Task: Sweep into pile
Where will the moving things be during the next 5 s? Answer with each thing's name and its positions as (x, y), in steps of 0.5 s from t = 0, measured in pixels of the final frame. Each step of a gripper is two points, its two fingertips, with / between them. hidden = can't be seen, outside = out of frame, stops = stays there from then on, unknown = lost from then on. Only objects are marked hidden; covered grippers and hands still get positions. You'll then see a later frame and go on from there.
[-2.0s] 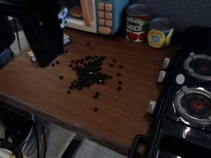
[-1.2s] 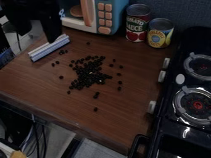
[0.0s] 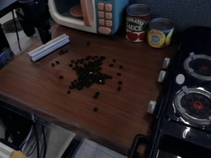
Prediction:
silver aluminum bar: (49, 48) (49, 48) (49, 48) (49, 48) (49, 48) (52, 51) (57, 57) (58, 59) (47, 46) (61, 49) (88, 58)
black robot gripper: (45, 43)/(30, 36) (51, 41)/(36, 35) (55, 40)/(39, 34) (53, 42)/(38, 35) (52, 50)/(38, 43) (55, 57)/(43, 50) (60, 63)/(49, 56) (61, 65)/(52, 58) (50, 50)/(40, 44) (66, 52)/(54, 48) (94, 62)/(82, 59)

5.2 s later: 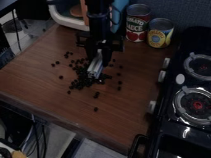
silver aluminum bar: (99, 61) (108, 59) (119, 60) (123, 62) (107, 64) (88, 66) (75, 68) (89, 69) (112, 70) (123, 75) (125, 82)
dark coffee beans: (89, 73) (89, 73) (89, 73) (89, 73) (83, 74) (76, 75) (72, 77) stops
black robot gripper: (105, 65)/(93, 63) (115, 63)/(102, 63) (125, 63)/(113, 64) (128, 64)/(117, 66) (113, 66)/(101, 68) (94, 69)/(82, 71) (82, 71)/(69, 73) (95, 72)/(82, 74) (119, 73)/(106, 74) (130, 77)/(117, 79) (132, 84)/(118, 86)

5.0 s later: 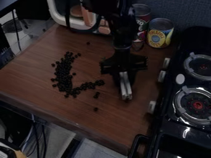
silver aluminum bar: (125, 82) (115, 81) (103, 82) (89, 84) (88, 84) (105, 83) (113, 90) (105, 103) (93, 92) (85, 69) (78, 45)
black robot gripper: (132, 84)/(118, 86) (122, 84)/(109, 86) (110, 85)/(96, 86) (96, 86)/(83, 87) (95, 87)/(81, 87) (112, 86)/(98, 87) (120, 93)/(106, 92) (113, 106)/(99, 104) (100, 96)/(87, 93) (91, 73)/(79, 68) (83, 50)/(72, 44)

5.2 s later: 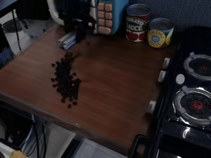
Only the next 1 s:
black robot gripper: (79, 41)/(69, 34) (76, 41)/(71, 34) (73, 40)/(73, 33)

